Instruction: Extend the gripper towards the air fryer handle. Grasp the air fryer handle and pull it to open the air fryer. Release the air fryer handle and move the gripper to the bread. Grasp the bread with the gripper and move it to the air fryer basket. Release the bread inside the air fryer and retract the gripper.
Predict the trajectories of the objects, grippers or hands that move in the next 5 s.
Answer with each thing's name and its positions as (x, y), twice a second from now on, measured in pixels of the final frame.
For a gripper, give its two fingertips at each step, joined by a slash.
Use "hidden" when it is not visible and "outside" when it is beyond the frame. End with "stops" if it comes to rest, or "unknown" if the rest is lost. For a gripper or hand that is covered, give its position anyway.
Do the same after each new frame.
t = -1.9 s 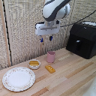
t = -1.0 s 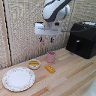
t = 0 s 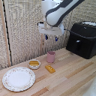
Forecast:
gripper: (56, 40)/(48, 39) (58, 40)/(50, 38) (60, 39)/(53, 36) (64, 38)/(57, 36) (69, 39)/(62, 37) (73, 41)/(67, 38) (75, 44)/(70, 42) (77, 45)/(71, 42) (79, 46)/(73, 43) (83, 46)/(76, 45) (81, 47)/(77, 46)

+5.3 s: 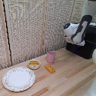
black air fryer basket: (83, 45) (82, 45) (80, 46) (77, 47) (76, 49) (75, 50) stops
gripper: (80, 47)/(77, 46) (79, 48)/(76, 47) (77, 48)/(74, 48) (72, 48)/(69, 48) (70, 51)/(67, 50) (69, 53)/(67, 52) (68, 54)/(66, 53) (71, 48)/(65, 47) (70, 43)/(64, 42) (72, 44)/(64, 44) (71, 46)/(62, 46)

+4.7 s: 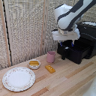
golden bread piece: (50, 69) (50, 69) (50, 69) (50, 69) (50, 69) (50, 69) (50, 69) (51, 69) (51, 68) (50, 62) (48, 53)
gripper: (72, 45)/(63, 45) (71, 47)/(61, 48) (67, 52)/(57, 53) (61, 57)/(52, 58) (59, 59)/(50, 61) (57, 63)/(48, 65) (55, 66)/(47, 68) (54, 66)/(47, 68) (53, 66)/(48, 68) (51, 60)/(47, 61) (50, 49)/(45, 50)

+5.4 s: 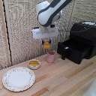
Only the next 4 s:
golden bread piece: (47, 45) (51, 37) (59, 29) (64, 28) (69, 31) (71, 38) (70, 43) (71, 48) hidden
gripper: (50, 43)/(44, 44) (54, 35)/(49, 36) (62, 28)/(57, 28) (69, 26)/(63, 25) (75, 30)/(70, 29) (75, 38)/(70, 37) (75, 43)/(71, 42) (75, 45)/(70, 44) (76, 40)/(68, 39)

